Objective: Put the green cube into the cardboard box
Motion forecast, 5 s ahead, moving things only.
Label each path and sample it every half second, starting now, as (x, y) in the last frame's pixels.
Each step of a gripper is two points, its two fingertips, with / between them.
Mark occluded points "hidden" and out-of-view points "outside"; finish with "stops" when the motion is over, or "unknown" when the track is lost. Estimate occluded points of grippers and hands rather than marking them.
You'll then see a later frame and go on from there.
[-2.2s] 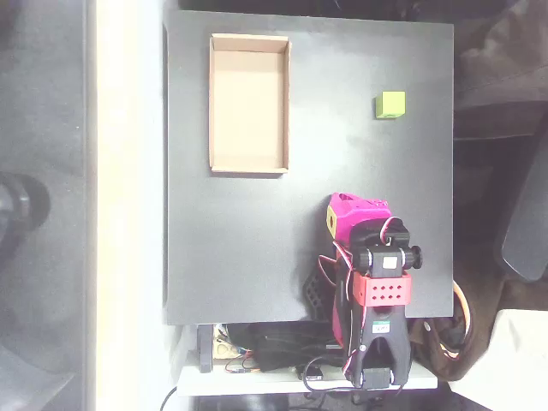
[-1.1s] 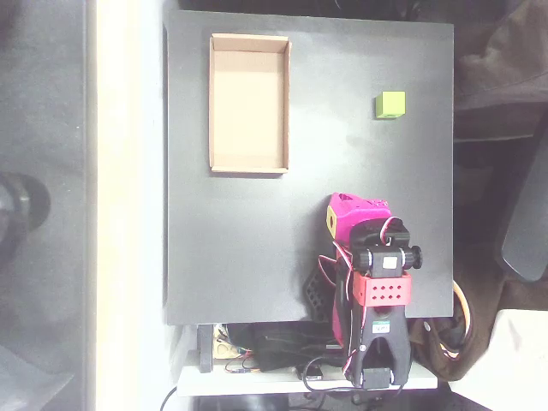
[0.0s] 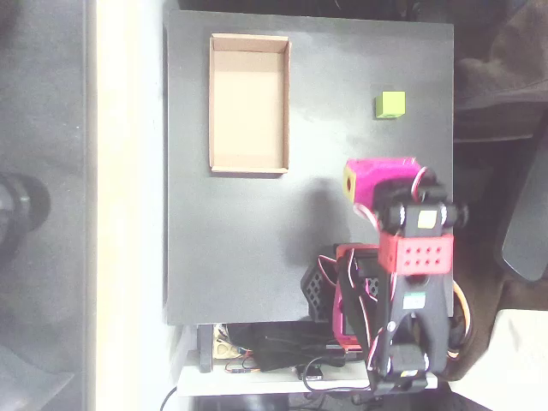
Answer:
gripper: (354, 161)/(354, 161) (367, 98)/(367, 98) (397, 77)/(404, 79) (384, 88)/(419, 97) (375, 101)/(408, 109) (382, 95)/(415, 105) (382, 102)/(417, 114) (376, 105)/(411, 117) (378, 91)/(413, 103) (375, 95)/(409, 106) (372, 94)/(388, 99)

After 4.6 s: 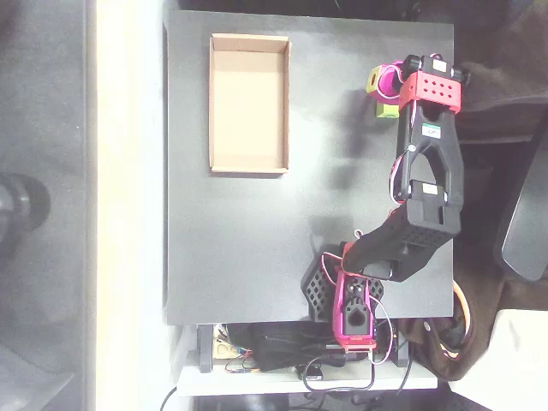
green cube: (390, 104) (386, 105) (385, 103) (395, 90) (421, 61) (416, 39) (320, 45) (257, 69) hidden hidden hidden
gripper: (373, 95)/(407, 106) (373, 94)/(388, 99) (373, 94)/(389, 98) (387, 71)/(404, 76) (411, 38)/(431, 44) (402, 16)/(426, 20) (300, 27)/(324, 21) (239, 61)/(259, 52) (241, 90)/(257, 83) (245, 106)/(261, 99) (242, 110)/(258, 102)

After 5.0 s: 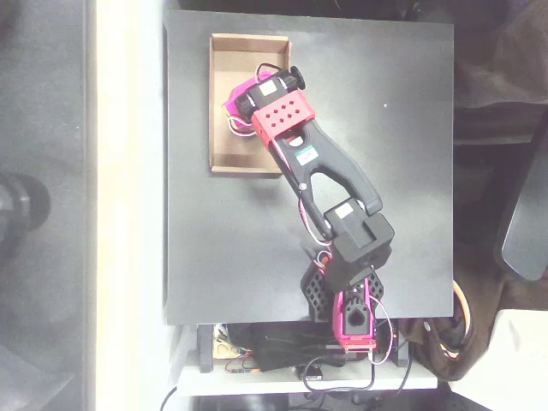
gripper: (242, 110)/(258, 102) (243, 109)/(271, 96) (238, 94)/(269, 80) (257, 45)/(298, 29) (377, 12)/(424, 13) (409, 27)/(433, 31) (393, 93)/(397, 94) (363, 147)/(366, 147) (347, 179)/(350, 180) (345, 184)/(347, 184) (344, 195)/(346, 195)

